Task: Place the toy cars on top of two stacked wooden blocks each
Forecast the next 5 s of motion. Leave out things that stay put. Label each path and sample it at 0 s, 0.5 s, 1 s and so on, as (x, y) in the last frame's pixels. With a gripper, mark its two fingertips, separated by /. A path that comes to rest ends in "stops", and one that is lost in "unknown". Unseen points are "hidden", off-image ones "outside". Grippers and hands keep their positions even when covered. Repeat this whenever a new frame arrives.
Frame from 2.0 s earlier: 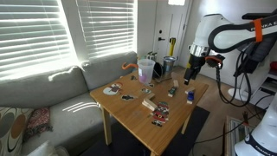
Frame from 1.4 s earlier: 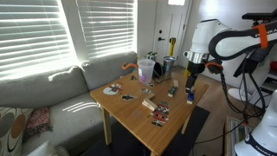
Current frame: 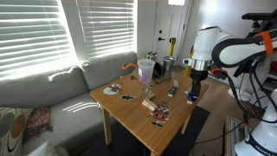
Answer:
blue toy car: (191, 96) (191, 96) (191, 96) (191, 96) (191, 96) (191, 96) (192, 93) (193, 90) (194, 89) (196, 86) (196, 84)
wooden block: (190, 100) (190, 100) (190, 100) (190, 100) (190, 100) (190, 100) (191, 97) (192, 94) (192, 93) (195, 90) (195, 88)
gripper: (193, 91)/(194, 100) (194, 93)/(194, 101) (193, 93)/(193, 102) (191, 92)/(191, 101) (191, 93)/(191, 102) (191, 95)/(191, 102) (192, 93)/(191, 101) (194, 90)/(192, 97) (194, 90)/(192, 97) (200, 87)/(195, 91) (201, 86)/(195, 90)

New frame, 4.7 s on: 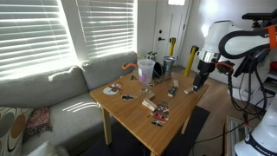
wooden block: (196, 88) (194, 88) (192, 88) (190, 88) stops
gripper: (200, 86)/(195, 91) (200, 86)/(194, 90) (197, 86)/(191, 89) (196, 85)/(189, 89) (195, 86)/(189, 90) (196, 86)/(189, 90) (196, 86)/(189, 90) (195, 86)/(189, 90) (195, 86)/(188, 90) (195, 86)/(188, 90) (196, 83)/(188, 87)

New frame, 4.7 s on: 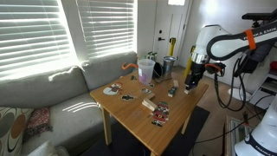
gripper: (195, 85)/(188, 89) (195, 78)/(188, 82) (189, 74)/(185, 81) (186, 74)/(182, 80) (180, 78)/(179, 85) (177, 84)/(178, 91) (177, 85)/(178, 93) (176, 86)/(177, 93) (175, 87)/(175, 94) stops

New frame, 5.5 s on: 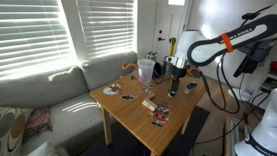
green toy car: (173, 91) (172, 91) (173, 89) (176, 83) (180, 81) (181, 81) (181, 81) (179, 81) stops
wooden block: (172, 93) (171, 93) (172, 91) (175, 86) (179, 84) (180, 84) (179, 84) (178, 83) stops
gripper: (173, 89)/(172, 95) (172, 89)/(171, 95) (173, 88)/(172, 94) (176, 82)/(175, 87) (179, 79)/(180, 85) (180, 79)/(181, 85) (179, 79)/(181, 85) (178, 79)/(179, 84) stops

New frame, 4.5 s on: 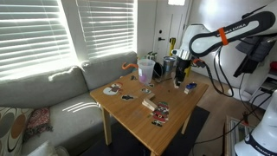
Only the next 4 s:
gripper: (176, 79)/(178, 85) (176, 79)/(178, 85) (176, 79)/(178, 85) (176, 79)/(178, 85) (177, 79)/(179, 85) (177, 80)/(179, 86) (179, 76)/(181, 82) (184, 71)/(185, 77) (196, 68)/(193, 72)

